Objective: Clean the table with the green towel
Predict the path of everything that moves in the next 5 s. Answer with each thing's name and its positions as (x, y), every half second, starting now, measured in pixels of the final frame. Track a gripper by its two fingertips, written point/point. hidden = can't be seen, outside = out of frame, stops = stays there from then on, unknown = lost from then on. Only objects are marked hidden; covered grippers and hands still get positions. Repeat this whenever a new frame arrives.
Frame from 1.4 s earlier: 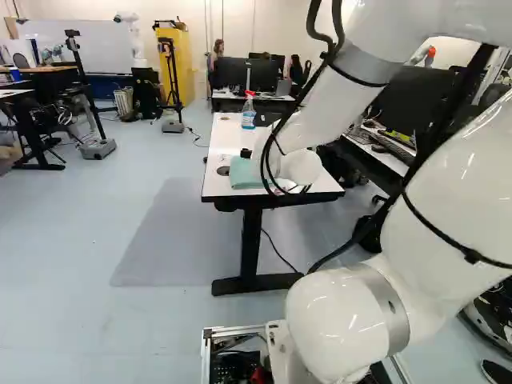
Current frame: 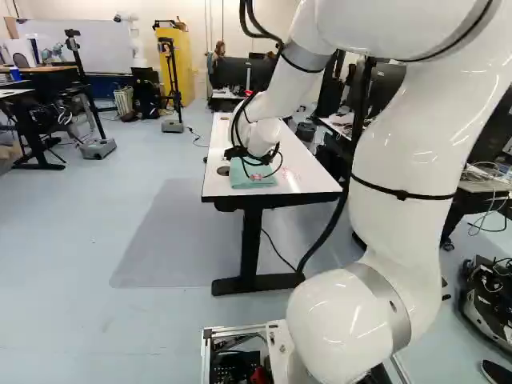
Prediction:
robot's right gripper: (231, 160)/(260, 164) (229, 158)/(258, 162) (235, 160)/(264, 164) (235, 163)/(264, 167) (235, 163)/(264, 167) (235, 163)/(264, 168) (235, 164)/(263, 168) (242, 166)/(256, 168) (248, 167)/(249, 167) (248, 160)/(249, 160) (249, 153)/(250, 153)

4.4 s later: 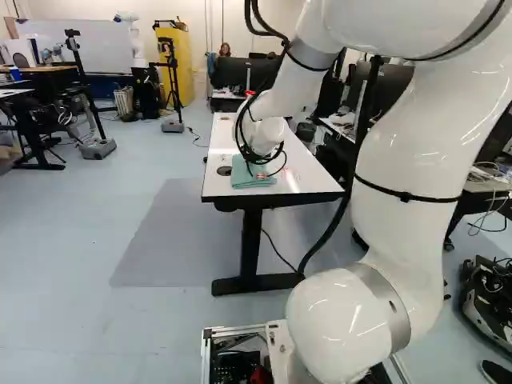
green towel: (253, 170) (252, 167) (250, 162) (243, 158) (234, 155) (229, 154) (229, 154) stops
robot's right gripper: (248, 162)/(249, 162) (249, 154)/(250, 154) (247, 146)/(247, 146) (238, 142)/(239, 142) (229, 139)/(230, 139) (223, 137)/(224, 137) (223, 138)/(224, 138) (223, 144)/(224, 144) (223, 146)/(224, 146) (222, 154)/(223, 154) (222, 160)/(223, 160)

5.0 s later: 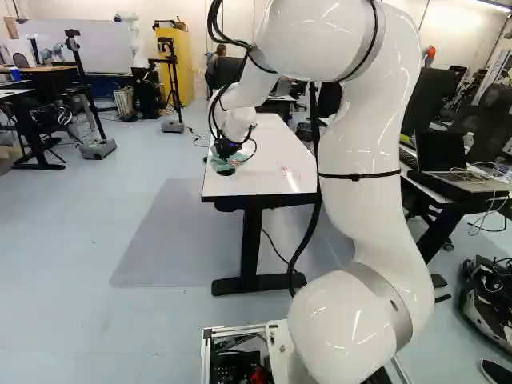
robot's right gripper: (222, 160)/(223, 160) (224, 159)/(225, 159) (231, 156)/(232, 156) (233, 155)/(234, 156) (234, 160)/(234, 160) (225, 160)/(226, 160) (217, 157)/(217, 157) (219, 152)/(220, 152) (227, 150)/(228, 151) (235, 154)/(236, 154) (236, 158)/(236, 158)

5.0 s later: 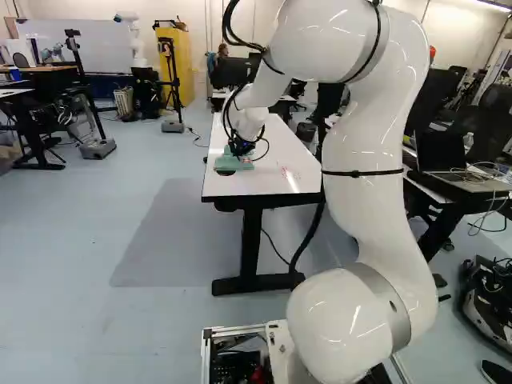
green towel: (234, 159) (230, 161) (227, 161) (227, 161) (226, 163) (226, 168) (226, 169) (229, 164) (231, 159) (232, 154) (231, 152)
robot's right gripper: (236, 158)/(236, 158) (227, 158)/(228, 158) (223, 156)/(223, 156) (222, 153)/(223, 153) (222, 151)/(223, 151) (222, 156)/(223, 157) (223, 159)/(224, 159) (227, 147)/(228, 147) (230, 142)/(231, 142) (230, 138)/(231, 138) (229, 135)/(230, 135)

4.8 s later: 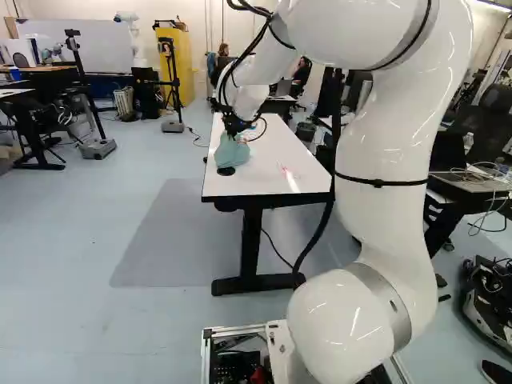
robot's right gripper: (230, 135)/(230, 136) (229, 139)/(230, 140) (229, 147)/(230, 147) (229, 153)/(230, 153) (229, 158)/(229, 158) (230, 159)/(230, 159) (236, 156)/(237, 156) (231, 153)/(232, 153) (222, 154)/(223, 154) (220, 158)/(221, 158) (229, 161)/(230, 161)

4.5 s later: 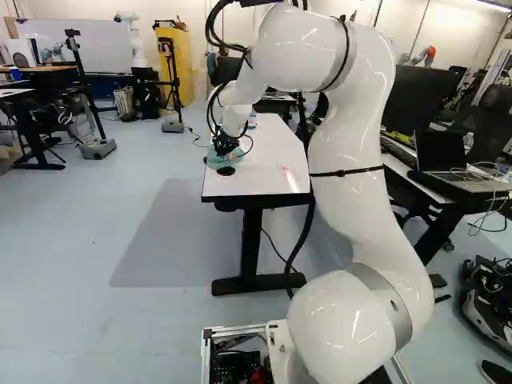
green towel: (225, 156) (230, 156) (235, 156) (238, 156) (238, 157) (238, 159) (240, 164) (243, 167) (247, 167) (256, 167) (268, 167)
robot's right gripper: (220, 158)/(221, 158) (229, 161)/(230, 161) (238, 159)/(239, 159) (232, 156)/(233, 156) (232, 154)/(232, 154) (234, 154)/(235, 154) (238, 159)/(239, 160) (242, 164)/(243, 164) (246, 160)/(246, 161) (258, 153)/(259, 153) (271, 153)/(272, 153)

